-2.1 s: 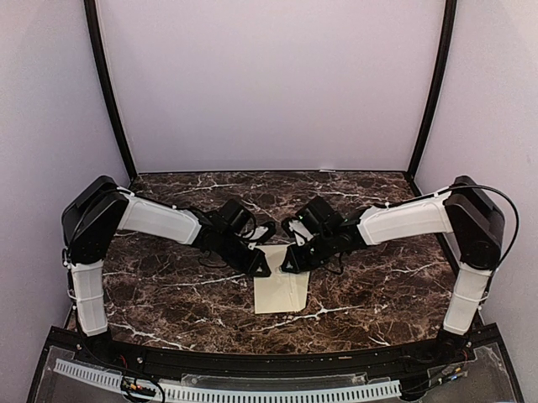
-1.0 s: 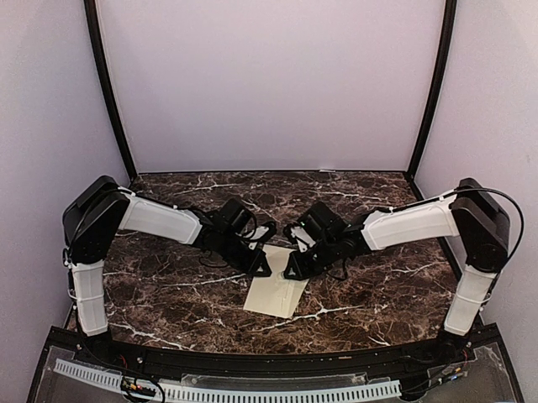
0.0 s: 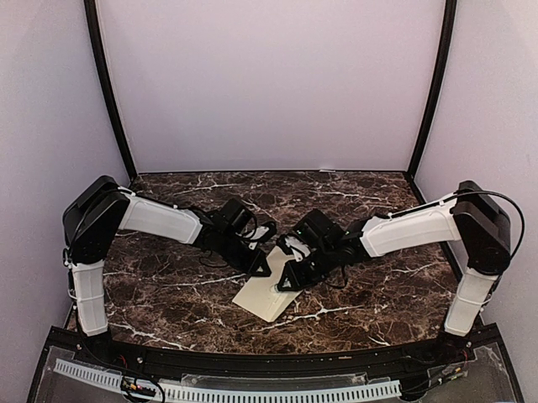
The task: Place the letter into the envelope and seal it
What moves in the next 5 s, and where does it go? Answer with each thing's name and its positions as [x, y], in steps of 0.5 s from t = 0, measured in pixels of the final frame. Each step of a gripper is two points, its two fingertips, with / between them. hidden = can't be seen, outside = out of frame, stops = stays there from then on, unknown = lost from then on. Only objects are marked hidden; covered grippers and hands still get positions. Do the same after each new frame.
white and green glue stick: [287, 285] [286, 283] [287, 278] [289, 277] [286, 283] [286, 283] [289, 278] [292, 275] [291, 279] [286, 285] [284, 285]
robot's right gripper: [279, 288]/[285, 287] [279, 288]/[284, 286] [282, 280]/[288, 279] [285, 276]/[290, 275] [278, 289]/[283, 287] [278, 288]/[284, 286] [283, 281]/[288, 280] [288, 275]/[294, 274] [284, 282]/[289, 281] [278, 290]/[283, 289] [278, 288]/[283, 287]

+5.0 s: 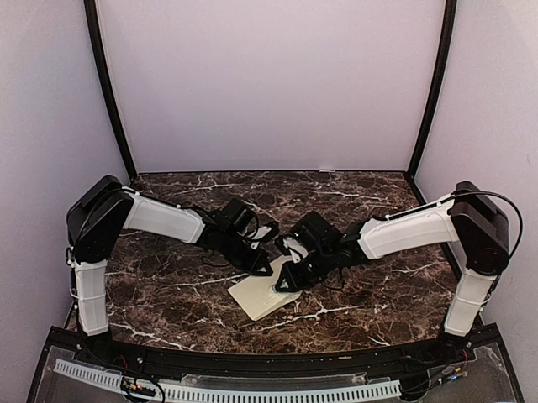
white and green glue stick: [284, 285] [290, 277] [294, 274] [289, 278] [282, 283] [286, 281] [293, 277] [289, 281] [281, 282] [284, 282] [297, 277]
robot's right gripper: [278, 288]/[284, 287] [286, 278]/[291, 278] [290, 275]/[295, 274] [284, 282]/[289, 281] [274, 288]/[279, 286] [277, 284]/[283, 283] [289, 277]/[294, 276] [283, 284]/[288, 282] [273, 286]/[279, 284] [276, 284]/[282, 283] [292, 279]/[297, 278]

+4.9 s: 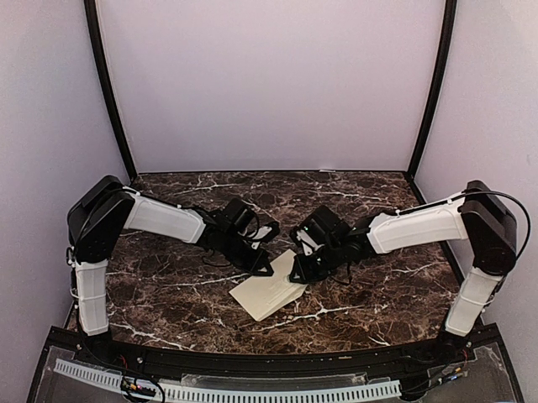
white and green glue stick: [298, 276] [292, 281] [289, 281] [290, 277] [292, 274] [281, 272] [278, 282] [280, 282] [282, 282] [282, 283] [282, 286]
robot's right gripper: [292, 279]/[298, 278] [286, 283]/[292, 282] [274, 288]/[280, 286] [276, 285]/[282, 283] [287, 276]/[293, 274] [275, 275]/[281, 273] [271, 287]/[277, 285] [273, 285]/[278, 283] [273, 272]/[278, 271] [275, 285]/[281, 283] [276, 289]/[281, 288]

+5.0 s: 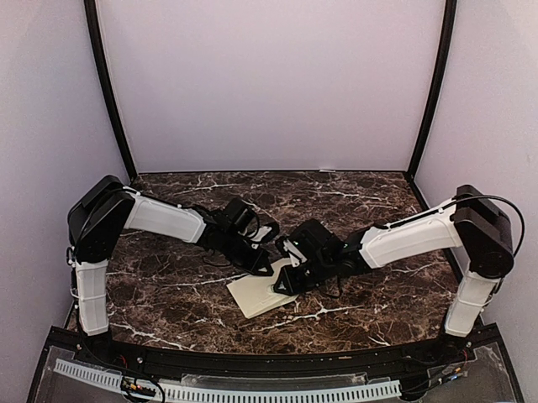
white and green glue stick: [282, 286] [280, 284] [285, 279] [287, 278] [283, 284] [281, 286] [287, 281] [291, 280] [287, 286] [284, 288] [298, 279]
robot's right gripper: [275, 289]/[281, 288] [274, 285]/[280, 284] [278, 281]/[284, 281] [286, 277]/[292, 276] [278, 287]/[284, 286] [274, 289]/[280, 288] [282, 283]/[287, 282] [290, 278]/[296, 277] [280, 289]/[285, 288] [276, 290]/[282, 288] [294, 280]/[300, 279]

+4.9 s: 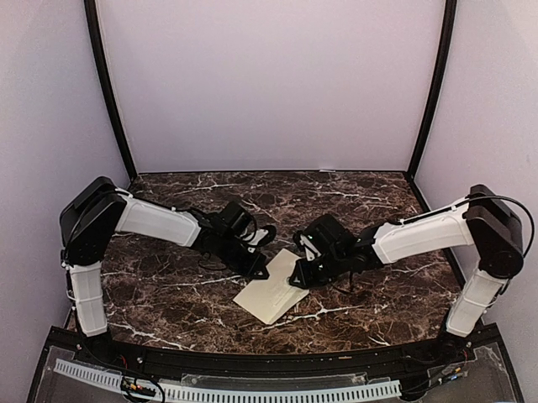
robot's left gripper: [266, 276]/[267, 276] [258, 261]/[269, 264] [256, 272]/[266, 274] [262, 273]/[270, 276] [264, 273]/[268, 274] [261, 271]/[268, 273] [256, 281]/[261, 284] [259, 293]/[262, 294] stops
robot's right gripper: [292, 281]/[298, 280] [294, 275]/[300, 274] [292, 279]/[298, 278] [291, 283]/[296, 281] [287, 286]/[292, 285] [285, 286]/[290, 286] [285, 286]/[290, 286] [284, 287]/[289, 287] [282, 290]/[287, 289] [295, 276]/[301, 276] [293, 281]/[298, 281]

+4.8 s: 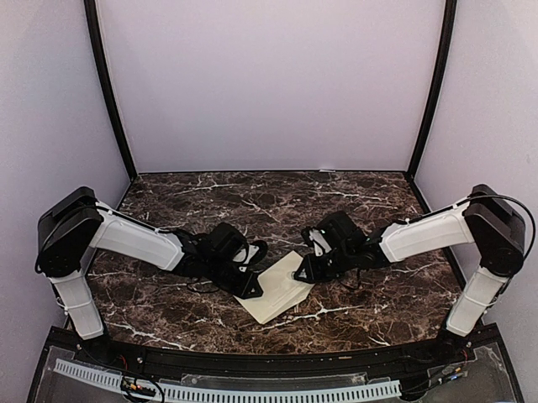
white and green glue stick: [303, 274] [293, 289] [300, 281] [295, 288] [298, 286] [303, 280] [306, 253] [320, 200] [310, 161] [300, 155] [295, 159]
robot's left gripper: [259, 293]/[261, 294] [258, 293]/[260, 294] [258, 293]/[260, 294] [258, 293]/[260, 294] [258, 293]/[260, 294] [258, 293]/[260, 293] [255, 289]/[262, 292] [244, 206]/[262, 208] [269, 164]/[280, 164] [281, 158]/[285, 156] [287, 154]/[290, 152]
robot's right gripper: [296, 277]/[301, 277] [286, 292]/[291, 292] [294, 284]/[300, 283] [291, 288]/[296, 288] [282, 296]/[288, 296] [299, 283]/[305, 283] [299, 248]/[303, 248] [316, 203]/[319, 203] [304, 155]/[306, 153] [291, 156]/[294, 153] [288, 159]/[291, 156]

